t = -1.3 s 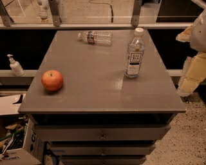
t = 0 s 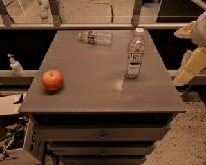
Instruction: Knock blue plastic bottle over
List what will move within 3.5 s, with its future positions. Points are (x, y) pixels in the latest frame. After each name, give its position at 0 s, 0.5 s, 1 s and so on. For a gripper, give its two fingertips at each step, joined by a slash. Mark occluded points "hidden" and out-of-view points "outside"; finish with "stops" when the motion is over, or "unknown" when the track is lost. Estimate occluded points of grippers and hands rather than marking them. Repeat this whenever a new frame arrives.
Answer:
clear plastic tea bottle with white cap: (135, 55) (135, 55) (135, 55) (132, 56) (122, 59) hidden hidden hidden
robot gripper: (175, 34)/(176, 83) (166, 36)/(165, 80) (157, 37)/(154, 77) (143, 39)/(140, 78) (126, 43)/(123, 82) (122, 47)/(120, 87) (118, 50)/(116, 91) (115, 52)/(114, 94)

